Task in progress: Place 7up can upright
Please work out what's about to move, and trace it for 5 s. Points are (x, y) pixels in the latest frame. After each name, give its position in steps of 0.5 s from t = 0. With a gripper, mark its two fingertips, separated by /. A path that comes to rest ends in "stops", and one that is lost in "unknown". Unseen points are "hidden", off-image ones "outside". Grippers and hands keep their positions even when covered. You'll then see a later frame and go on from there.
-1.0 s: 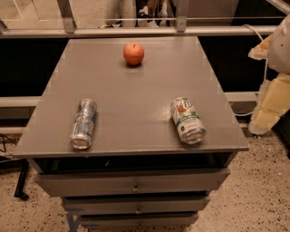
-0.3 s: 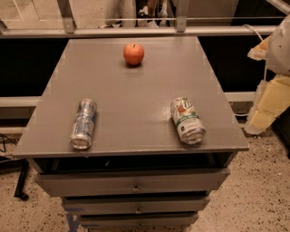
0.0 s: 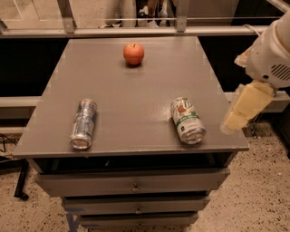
white and green 7up can: (188, 121) (188, 121) (188, 121) (188, 120) (186, 117) (181, 109) (177, 96) (173, 83) (175, 74) (184, 81) (183, 83)
robot gripper with yellow fingers: (226, 130)/(236, 62) (193, 131)/(217, 78) (176, 134)/(204, 93) (169, 132)/(200, 101) (167, 126)/(194, 106) (166, 116)/(187, 103) (162, 102)/(180, 90) (157, 86)/(173, 76) (160, 76)/(173, 66) (170, 86)/(182, 71) (170, 91)/(182, 72)

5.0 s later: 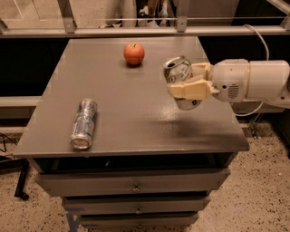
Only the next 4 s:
white and green 7up can: (183, 83) (185, 86) (192, 89) (196, 89) (199, 95) (200, 102) (200, 104) stops
robot gripper with yellow fingers: (170, 91)/(182, 72) (173, 93)/(184, 74) (181, 96)/(191, 77) (185, 97)/(196, 78) (188, 103)/(199, 84) (190, 109)/(200, 90) (190, 111)/(200, 92) (192, 115)/(199, 89) (198, 126)/(197, 81)

